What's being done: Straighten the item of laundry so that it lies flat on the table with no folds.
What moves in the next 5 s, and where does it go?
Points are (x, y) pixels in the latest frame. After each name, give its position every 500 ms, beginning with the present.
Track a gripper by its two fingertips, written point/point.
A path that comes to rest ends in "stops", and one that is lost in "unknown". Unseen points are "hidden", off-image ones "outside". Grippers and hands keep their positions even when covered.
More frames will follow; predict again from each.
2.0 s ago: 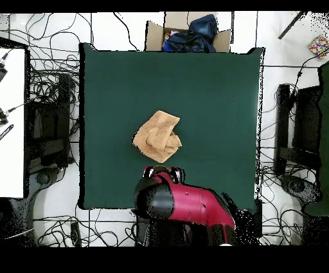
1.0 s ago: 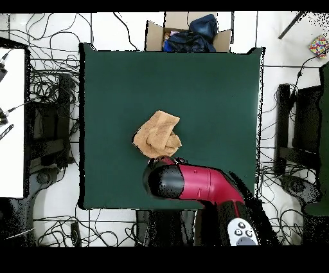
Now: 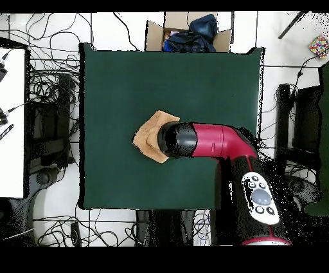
gripper: (172, 133)/(182, 132) (176, 127)/(186, 126) (176, 125)/(186, 124) (168, 121)/(177, 120) (158, 126)/(167, 124) (158, 126)/(167, 124) (159, 123)/(169, 121) (160, 122)/(169, 120) (157, 123)/(166, 121) (156, 121)/(165, 119) (156, 121)/(164, 118)

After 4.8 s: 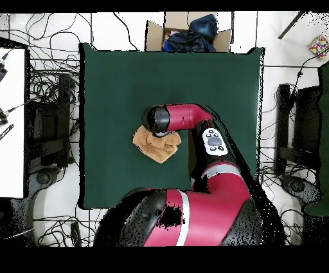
tan towel: (157, 138) (157, 138) (157, 138) (157, 137) (159, 135) (165, 129) (175, 119) (178, 114) (180, 112) stops
gripper: (156, 121)/(164, 118) (156, 120)/(164, 118) (160, 118)/(160, 118) (160, 118)/(160, 118) (164, 120)/(164, 120) (169, 121)/(169, 121) (181, 118)/(181, 118) (190, 115)/(190, 115) (203, 122)/(203, 122) (210, 123)/(210, 123) (201, 114)/(201, 114)

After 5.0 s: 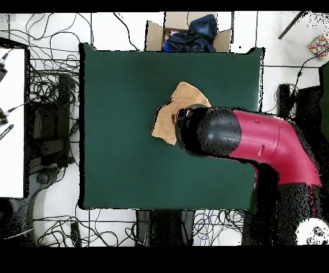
gripper: (201, 114)/(201, 114) (187, 116)/(187, 116) (177, 123)/(188, 121) (179, 124)/(189, 122) (190, 127)/(200, 125) (206, 127)/(217, 126) (212, 118)/(223, 117) (223, 112)/(234, 111) (221, 101)/(232, 99) (212, 98)/(222, 96) (209, 98)/(219, 97)

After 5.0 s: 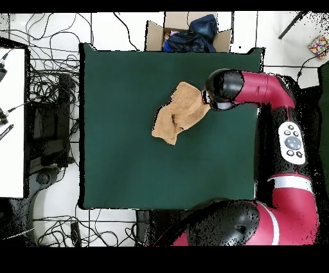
gripper: (209, 98)/(219, 97) (216, 96)/(226, 94) (213, 92)/(223, 90) (206, 91)/(216, 89) (203, 94)/(212, 92) (202, 93)/(211, 91) (204, 92)/(214, 90) (205, 82)/(215, 80) (197, 82)/(207, 80) (186, 88)/(195, 86) (184, 89)/(193, 87)

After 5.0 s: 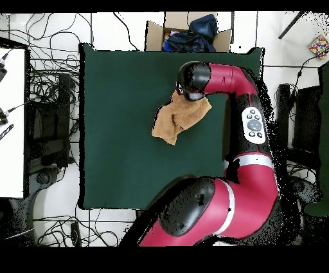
gripper: (184, 89)/(193, 87) (183, 91)/(192, 89) (186, 91)/(195, 89) (186, 93)/(195, 91) (183, 97)/(191, 94) (181, 97)/(188, 95) (184, 95)/(184, 95) (184, 95)/(186, 95) (183, 96)/(191, 93) stops

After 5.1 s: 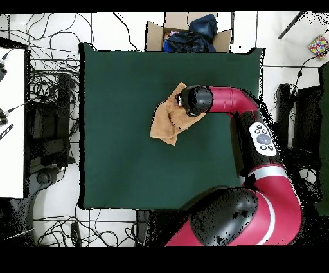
gripper: (181, 97)/(190, 95) (179, 99)/(183, 98) (178, 98)/(178, 98) (174, 100)/(182, 97) (171, 100)/(179, 97) (165, 101)/(174, 97) (160, 107)/(169, 103) (159, 111)/(168, 107) (159, 111)/(168, 107) (169, 97)/(178, 94) (174, 90)/(182, 87)

